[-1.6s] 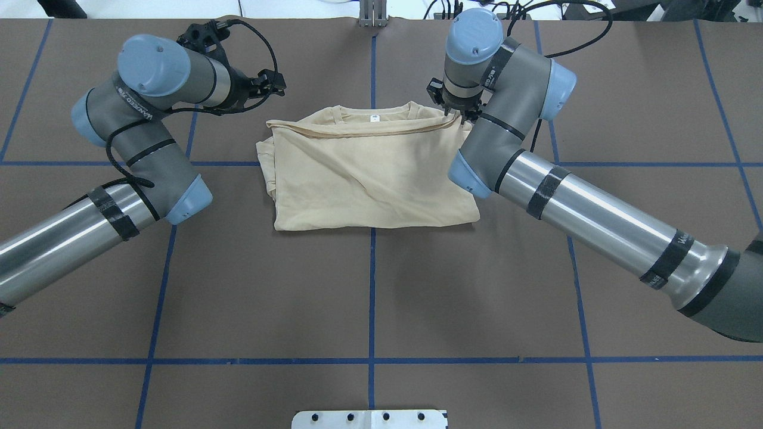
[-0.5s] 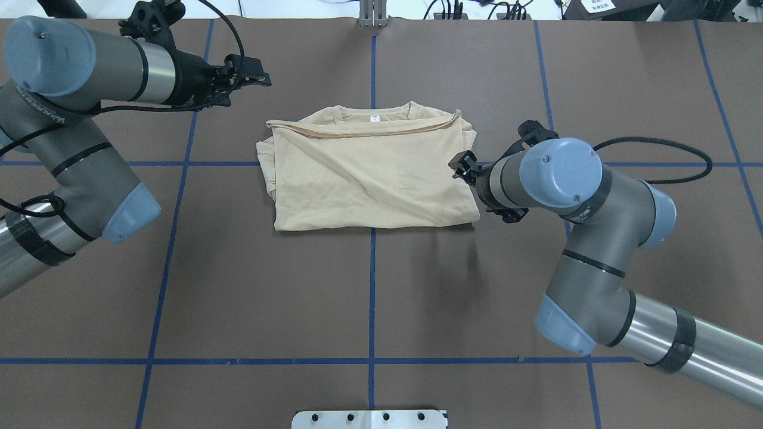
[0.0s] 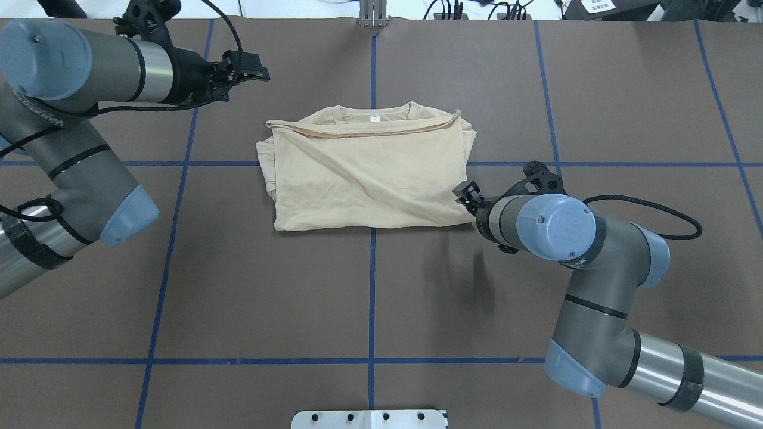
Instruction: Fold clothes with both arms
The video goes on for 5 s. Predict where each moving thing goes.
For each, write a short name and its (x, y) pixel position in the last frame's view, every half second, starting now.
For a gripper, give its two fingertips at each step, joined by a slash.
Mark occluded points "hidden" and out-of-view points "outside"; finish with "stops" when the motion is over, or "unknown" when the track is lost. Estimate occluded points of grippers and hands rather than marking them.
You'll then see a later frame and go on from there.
cream T-shirt: (368, 169) (368, 169) (368, 169) (368, 169) (387, 204) (406, 238) (420, 265) stops
robot's left gripper: (230, 95)/(267, 76) (228, 94)/(266, 76) (228, 94)/(266, 76) (229, 94)/(267, 76) (231, 92)/(269, 74) (240, 90)/(277, 70) (247, 116)/(284, 94) (252, 160)/(289, 138) (270, 198)/(309, 178) (276, 222)/(313, 206) (276, 244)/(309, 230)
robot's right gripper: (461, 200)/(487, 231) (463, 201)/(489, 231) (463, 203)/(488, 232) (470, 214)/(477, 223) (475, 218)/(475, 219) (479, 303)/(479, 303) (467, 375)/(482, 387) (469, 309)/(505, 346) (465, 245)/(497, 284) (481, 190)/(515, 228) (500, 170)/(535, 204)

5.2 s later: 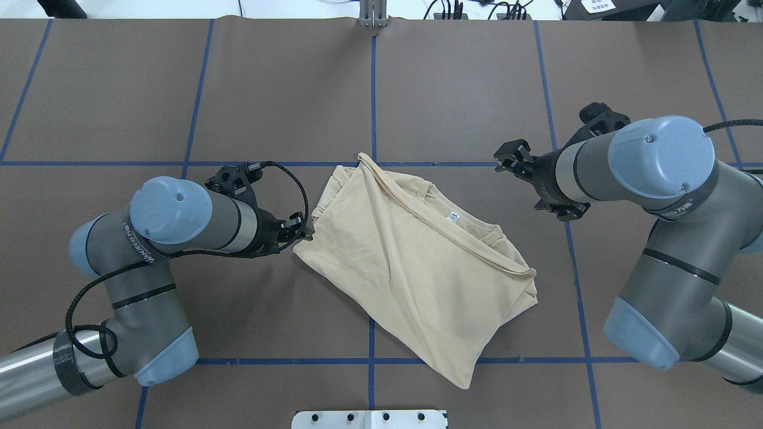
cream T-shirt: (420, 265) (420, 265) (420, 265) (420, 265) (420, 265) (420, 265) (402, 255) (365, 228) (353, 213) stops
robot's left gripper: (279, 247)/(310, 235) (283, 249)/(311, 238) (285, 250)/(311, 240) (290, 251)/(314, 241) (293, 250)/(312, 243) (303, 245)/(303, 245) (292, 218)/(292, 218) (284, 138)/(285, 138) (295, 96)/(306, 94) (282, 99)/(305, 95) (275, 104)/(297, 99)
robot's right gripper: (500, 169)/(536, 203) (502, 170)/(537, 204) (502, 171)/(538, 204) (502, 172)/(538, 205) (502, 173)/(538, 205) (502, 173)/(537, 206) (502, 173)/(538, 206) (501, 173)/(537, 206) (485, 183)/(521, 215) (436, 237)/(469, 273) (408, 274)/(433, 314)

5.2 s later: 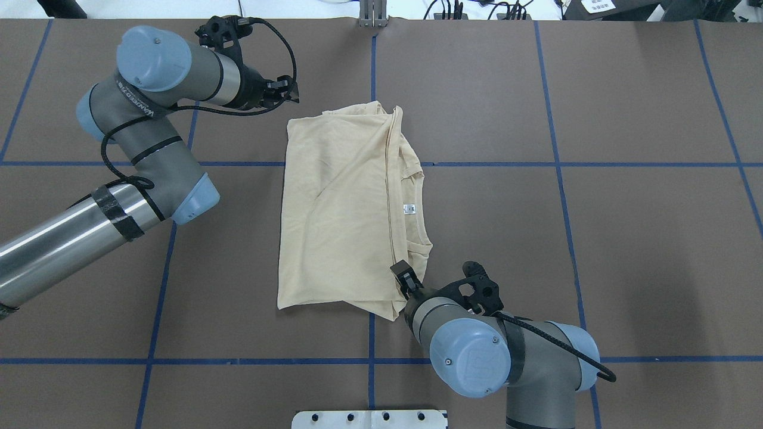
robot's left gripper: (275, 104)/(298, 99) (274, 104)/(298, 99) (275, 103)/(298, 98) (270, 106)/(294, 101) (269, 106)/(292, 100) (255, 140)/(279, 129) (280, 226)/(306, 208) (285, 281)/(310, 261) (283, 299)/(307, 277) (279, 313)/(302, 293) (280, 325)/(302, 306)
robot's right gripper: (401, 275)/(424, 315) (398, 279)/(420, 318) (399, 281)/(419, 316) (404, 291)/(411, 304) (405, 293)/(407, 295) (407, 299)/(409, 301) (409, 311)/(410, 314) stops

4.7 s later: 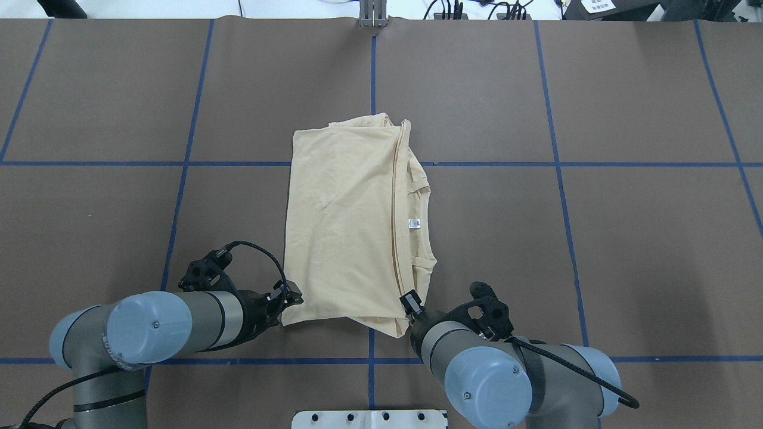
robot's left gripper: (278, 317)/(301, 298) (281, 326)/(302, 308) (292, 321)/(294, 319) (301, 339)/(302, 339) (298, 328)/(298, 328) (284, 228)/(285, 228) (292, 184)/(293, 183) (283, 151)/(286, 150) (256, 133)/(285, 117) (206, 93)/(243, 83) (62, 26)/(106, 36)
robot's right gripper: (412, 313)/(413, 316) (412, 313)/(414, 315) (412, 313)/(414, 315) (415, 322)/(416, 324) (429, 312)/(431, 315) (430, 217)/(431, 219) (419, 179)/(420, 181) (406, 130)/(412, 137) (411, 81)/(437, 107) (478, 51)/(513, 75) (629, 26)/(673, 39)

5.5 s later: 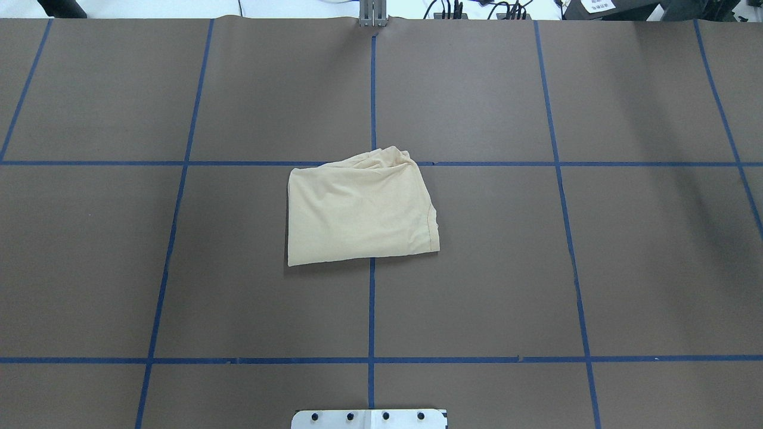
robot's right gripper: outside outside (759, 77)/outside (756, 118)/outside (730, 138)/outside (741, 126)/outside outside outside outside outside outside

